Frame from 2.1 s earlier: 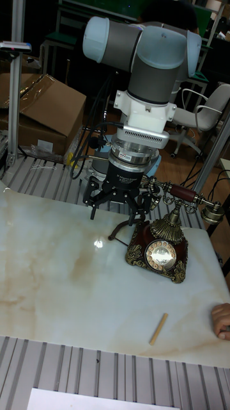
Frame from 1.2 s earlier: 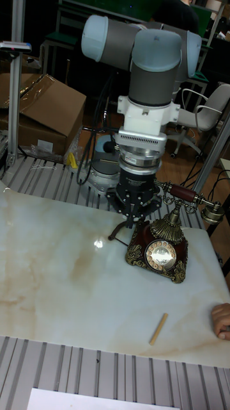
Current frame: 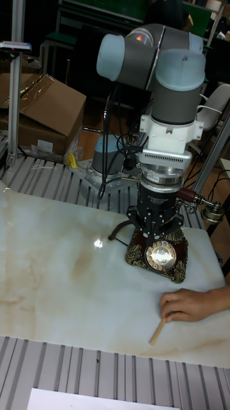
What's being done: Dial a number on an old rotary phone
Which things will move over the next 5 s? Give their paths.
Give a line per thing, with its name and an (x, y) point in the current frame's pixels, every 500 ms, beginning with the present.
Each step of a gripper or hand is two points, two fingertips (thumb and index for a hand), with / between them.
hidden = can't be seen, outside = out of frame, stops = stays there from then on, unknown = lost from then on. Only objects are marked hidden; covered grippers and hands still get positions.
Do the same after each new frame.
wooden stick: (159, 329) (160, 323) (158, 309) (152, 291) (149, 284) (159, 272) (168, 259) (171, 253) (170, 253) (172, 253) (171, 251)
robot gripper: (148, 245)/(151, 245) (146, 247)/(155, 248) (143, 261)/(156, 263) (143, 287)/(153, 289) (143, 298)/(150, 299) (153, 285)/(160, 286) (162, 271)/(170, 273) (164, 265)/(171, 266) (164, 265)/(171, 266) (165, 264)/(172, 266) (163, 262)/(170, 263)
human hand: (167, 320)/(163, 317) (166, 317)/(162, 314) (164, 306)/(159, 303) (158, 289)/(152, 286) (164, 282)/(158, 275) (181, 281)/(177, 276) (199, 280)/(197, 277) stops

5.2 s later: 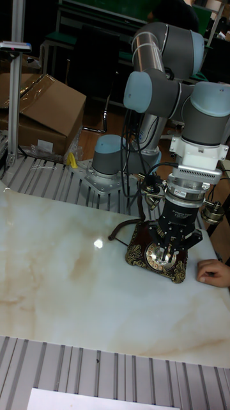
wooden stick: (170, 250) (171, 246) (171, 245) (170, 246) (170, 246) (170, 244) (170, 242) (173, 240) (174, 240) (173, 243) (172, 246)
robot gripper: (163, 260)/(170, 262) (163, 257)/(170, 259) (163, 256)/(170, 258) (163, 257)/(169, 258) (162, 257)/(169, 259) (161, 255)/(168, 256) (162, 253)/(169, 254) (165, 251)/(172, 253) (166, 251)/(172, 253) (165, 254)/(171, 255) (164, 256)/(171, 258)

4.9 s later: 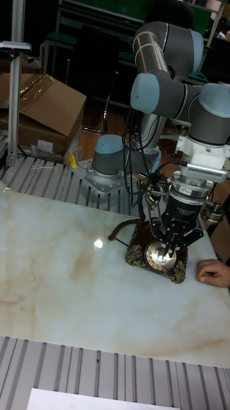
wooden stick: (172, 246) (172, 246) (174, 248) (178, 249) (182, 250) (181, 248) (179, 246) (177, 245) (178, 248) (178, 250) (179, 251)
robot gripper: (164, 256)/(171, 258) (164, 257)/(170, 258) (167, 258)/(173, 259) (171, 260)/(178, 261) (175, 261)/(182, 263) (174, 259)/(180, 260) (172, 257)/(178, 259) (170, 256)/(176, 258) (171, 259)/(177, 260) (171, 260)/(178, 262) (172, 261)/(179, 262)
human hand: (200, 279)/(197, 277) (200, 279)/(197, 277) (200, 279)/(197, 277) (200, 279)/(197, 277) (200, 279)/(197, 277) (192, 279)/(193, 274) stops

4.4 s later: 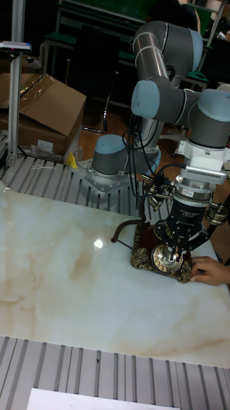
wooden stick: (178, 250) (179, 251) (180, 252) (181, 253) (181, 255) (181, 259) (180, 263) (179, 266) (178, 269) stops
robot gripper: (171, 260)/(178, 262) (172, 261)/(179, 262) (173, 261)/(180, 263) (174, 262)/(181, 263) (175, 264)/(181, 266) (174, 268)/(181, 270) (173, 273)/(180, 275) (172, 276)/(179, 278) (170, 280)/(176, 282) stops

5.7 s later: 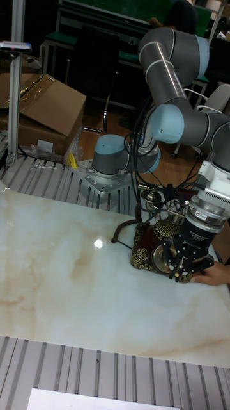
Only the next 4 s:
wooden stick: (180, 268) (175, 261) (164, 257) (140, 256) (137, 264) (115, 290) (116, 290) (118, 290) (119, 290)
antique rotary phone: (170, 238) (170, 238) (170, 238) (170, 238) (170, 238) (172, 236) (174, 233) (175, 229) (177, 226)
robot gripper: (171, 279)/(177, 281) (166, 270)/(172, 273) (154, 266)/(160, 269) (130, 266)/(136, 268) (128, 276)/(134, 277) (125, 280)/(138, 281) (121, 273)/(131, 274) (118, 266)/(124, 267) (115, 259)/(118, 260)
human hand: (190, 280)/(192, 273) (191, 280)/(192, 273) (193, 271)/(193, 264) (197, 248)/(195, 242) (180, 233)/(172, 213) (180, 230)/(168, 213) (180, 227)/(167, 213) (181, 224)/(166, 212) (181, 222)/(165, 211)

